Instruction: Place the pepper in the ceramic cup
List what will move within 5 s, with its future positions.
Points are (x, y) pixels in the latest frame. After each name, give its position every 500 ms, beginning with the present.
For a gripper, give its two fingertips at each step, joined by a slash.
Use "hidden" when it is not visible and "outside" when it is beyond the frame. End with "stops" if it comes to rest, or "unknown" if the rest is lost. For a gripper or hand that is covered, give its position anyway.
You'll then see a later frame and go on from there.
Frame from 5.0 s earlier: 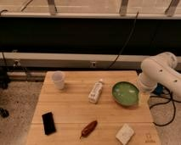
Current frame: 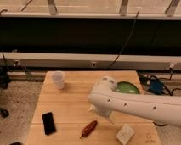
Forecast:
robot's right gripper: (111, 123)/(90, 114) (108, 125)/(87, 117) (106, 126)/(85, 118) (105, 126)/(84, 119) (103, 127)/(82, 119) (102, 127)/(82, 120) (102, 128)/(81, 121) (102, 129)/(81, 122) stops

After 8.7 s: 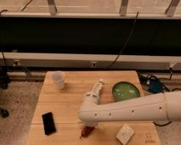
dark red pepper: (89, 129) (89, 129) (89, 129) (88, 131) (88, 129) (87, 124) (85, 120) (84, 115) (82, 109) (81, 103) (80, 97)
robot's right gripper: (100, 128)/(80, 123) (100, 130)/(79, 125) (94, 130)/(84, 128) (90, 130)/(89, 130) (90, 126)/(88, 125) (88, 122)/(87, 121) (87, 117)/(85, 116) (85, 111)/(84, 111) (83, 105)/(82, 104) (82, 99)/(81, 99) (81, 95)/(80, 95)

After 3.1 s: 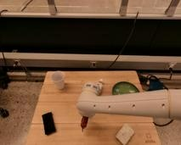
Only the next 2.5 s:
dark red pepper: (85, 119) (84, 113) (82, 108) (80, 102) (80, 96) (80, 93)
robot's right gripper: (86, 115)/(85, 114) (84, 109)/(83, 109) (83, 104)/(82, 104) (82, 98)/(80, 98) (81, 94)/(80, 94) (81, 89)/(80, 89)

